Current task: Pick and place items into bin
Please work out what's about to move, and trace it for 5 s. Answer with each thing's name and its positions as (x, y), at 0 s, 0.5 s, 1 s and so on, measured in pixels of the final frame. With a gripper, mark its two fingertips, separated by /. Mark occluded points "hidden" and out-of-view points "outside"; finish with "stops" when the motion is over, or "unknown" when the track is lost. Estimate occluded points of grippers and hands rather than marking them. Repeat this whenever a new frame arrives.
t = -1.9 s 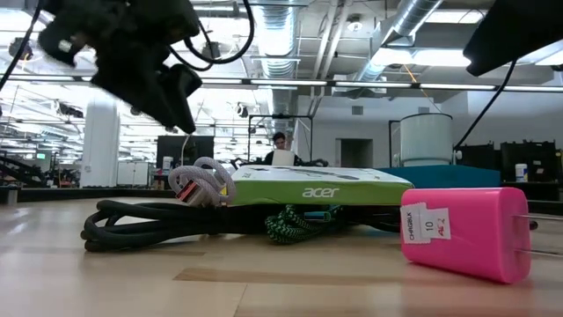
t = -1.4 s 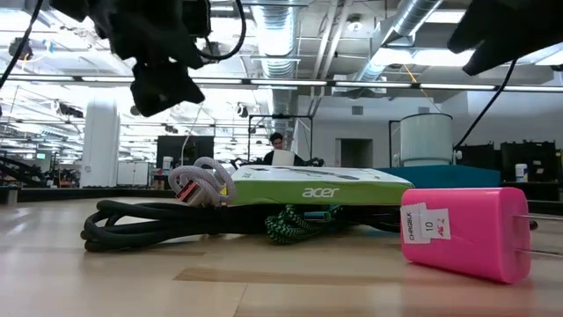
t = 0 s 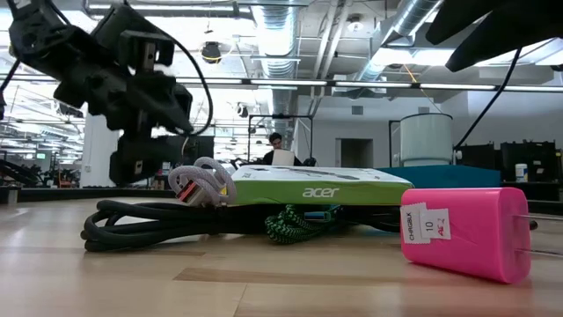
robot's left gripper: (188, 161)/(193, 134) (203, 178)/(209, 148) (224, 185)/(231, 156) (229, 190)/(236, 163) (227, 187)/(235, 158) (227, 193)/(238, 153) (233, 195)/(246, 146) (237, 209)/(252, 156) (240, 208)/(256, 155) (245, 205)/(260, 150) (250, 203)/(266, 146)
robot's right gripper: (431, 43)/(448, 67) (438, 48)/(455, 73) (440, 49)/(456, 73) (441, 50)/(456, 74) (445, 52)/(460, 76) (444, 50)/(460, 75) (457, 53)/(471, 81) (456, 47)/(468, 77) (453, 42)/(465, 74) (455, 42)/(465, 73) (464, 33)/(472, 69)

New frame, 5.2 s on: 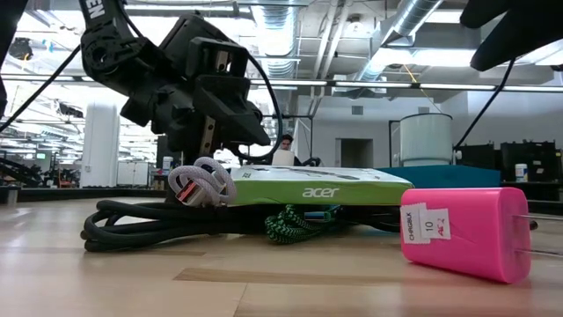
green and white Acer box: (320, 186) (320, 186) (320, 186) (320, 185) (319, 184) (319, 182) (318, 178) (309, 155) (292, 106) (274, 56) (238, 94)
robot's left gripper: (251, 204)/(266, 146) (249, 204)/(264, 146) (251, 207)/(267, 150) (257, 208)/(273, 151) (272, 219)/(290, 154) (274, 203)/(284, 168) (275, 183)/(278, 170) (279, 157)/(281, 144) (280, 78)/(280, 66) (251, 56)/(251, 49) (219, 86)/(220, 85)
robot's right gripper: (469, 28)/(476, 66) (471, 23)/(477, 64) (474, 24)/(479, 64) (475, 22)/(479, 63) (495, 14)/(495, 61) (495, 14)/(495, 61) (494, 14)/(494, 61) (493, 14)/(493, 61) (484, 13)/(486, 59) (458, 18)/(464, 55) (421, 42)/(429, 65)

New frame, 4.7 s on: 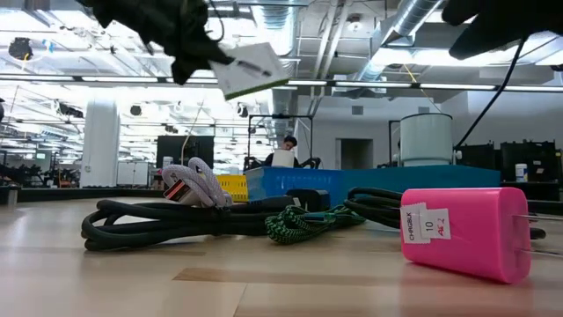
green and white Acer box: (249, 70) (231, 109) (246, 138) (230, 148) (229, 157) (228, 166) (226, 177) hidden hidden hidden hidden
robot's left gripper: (229, 67)/(230, 64) (217, 105)/(217, 104) (234, 129)/(234, 129) (220, 138)/(219, 138) (223, 136)/(223, 136) (226, 136)/(225, 136) (224, 137)/(223, 138) (227, 118)/(229, 118) (220, 45)/(224, 37) (195, 15)/outside (184, 25)/(180, 8)
robot's right gripper: (447, 26)/(452, 56) (402, 52)/(413, 72) (396, 57)/(407, 74) (391, 62)/(401, 74) (384, 68)/(394, 78) (384, 67)/(393, 77) (383, 67)/(393, 77) (389, 73)/(397, 82) (404, 101)/(405, 107) (413, 126)/(414, 133) (428, 148)/(436, 161)

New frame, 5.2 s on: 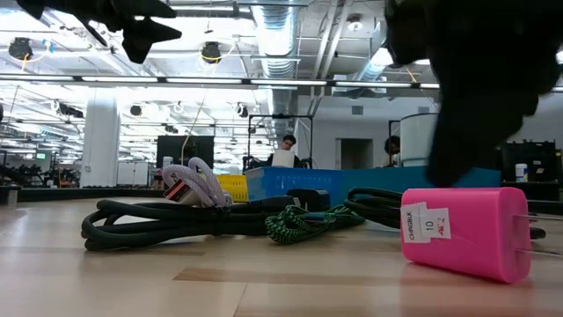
black cable with red tie: (440, 213) (442, 215) (438, 211) (421, 147) (400, 101) (385, 96) (396, 131) (403, 176) hidden hidden hidden
robot's left gripper: (182, 33)/(178, 17) (178, 41)/(176, 23) (173, 51)/(171, 33) (173, 51)/(171, 33) (170, 57)/(168, 40) (155, 77)/(154, 60) (154, 78)/(153, 61) (154, 78)/(154, 61) (154, 78)/(154, 61) (156, 82)/(157, 67) (156, 82)/(157, 67)
robot's right gripper: (433, 180)/(440, 186) (433, 261)/(438, 245) (425, 248)/(428, 245) (408, 166)/(411, 164) (391, 97)/(394, 94) (382, 104)/(386, 102) (397, 142)/(400, 141) (406, 167)/(413, 160) (396, 156)/(402, 149) (387, 128)/(377, 129) (358, 126)/(346, 125)

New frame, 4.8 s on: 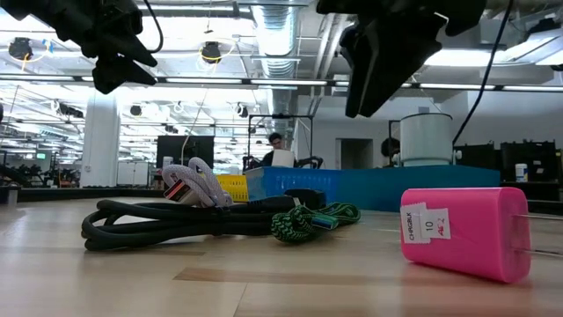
green braided cable: (314, 222) (314, 222) (314, 222) (315, 223) (318, 217) (322, 210) (330, 162) (337, 114) (360, 60) (395, 96) (415, 157)
lavender braided cable: (196, 184) (196, 184) (196, 184) (196, 184) (187, 184) (178, 183) stops
thick black power cord: (186, 224) (186, 224) (186, 224) (186, 224) (172, 221) (158, 218) stops
robot's right gripper: (363, 117)/(350, 117) (352, 133)/(340, 131) (348, 177)/(332, 171) (363, 220)/(343, 207) (366, 224)/(353, 218) (411, 225)/(410, 224) (417, 199)/(416, 199) (408, 116)/(408, 116) (394, 60)/(394, 60) (439, 106)/(439, 106) (451, 153)/(453, 152)

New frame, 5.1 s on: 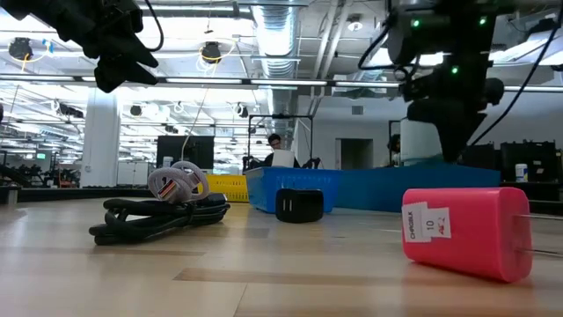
lavender braided cable: (178, 183) (178, 183) (178, 183) (178, 183) (178, 183) (178, 183) (178, 183) (178, 183) (176, 184) (227, 117) (277, 50)
robot's left gripper: (157, 81)/(158, 67) (157, 81)/(158, 67) (171, 75)/(171, 64) (159, 105)/(136, 91) (157, 139)/(127, 137) (174, 159)/(141, 164) (183, 183)/(146, 191) (188, 192)/(151, 201) (185, 209)/(149, 218) (174, 202)/(171, 203) (250, 80)/(249, 81)
robot's right gripper: (449, 159)/(452, 157) (432, 147)/(438, 144) (408, 56)/(413, 58) (424, 26)/(428, 29) (431, 18)/(434, 22) (434, 22)/(436, 27) (436, 25)/(438, 29) stops

